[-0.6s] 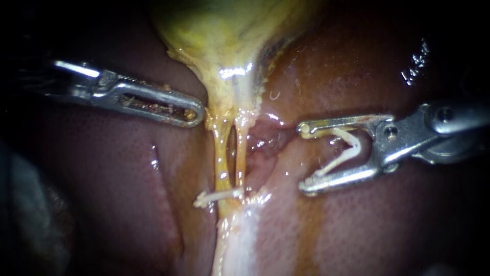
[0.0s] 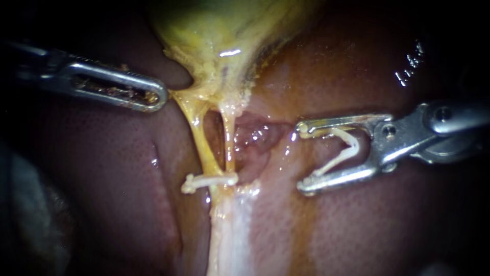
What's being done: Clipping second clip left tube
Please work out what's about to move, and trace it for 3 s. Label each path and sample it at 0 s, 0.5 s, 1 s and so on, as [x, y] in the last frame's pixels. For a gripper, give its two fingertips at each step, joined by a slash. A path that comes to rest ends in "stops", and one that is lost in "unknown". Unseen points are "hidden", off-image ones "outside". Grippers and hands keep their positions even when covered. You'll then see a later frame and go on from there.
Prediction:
white surgical clip: [338, 151] [277, 162] [244, 170] [226, 179] [212, 193] [216, 197] [213, 192]
white surgical clip: [209, 182] [210, 182] [209, 183] [208, 184] [206, 192] [207, 202] [205, 199]
yellow duct tube: [210, 157] [210, 158] [210, 159] [207, 160] [205, 165] [205, 171] [204, 170]
left gripper: [168, 94]/[165, 100] [170, 95]/[168, 101] [172, 95]/[169, 101] [173, 96]/[171, 102] [175, 99]/[173, 105] stops
right gripper: [296, 128]/[298, 187] [241, 143]/[237, 196] [215, 155]/[206, 201] [197, 163]/[188, 208] [176, 178]/[171, 225] [175, 188]/[172, 228] [171, 190]/[168, 217]

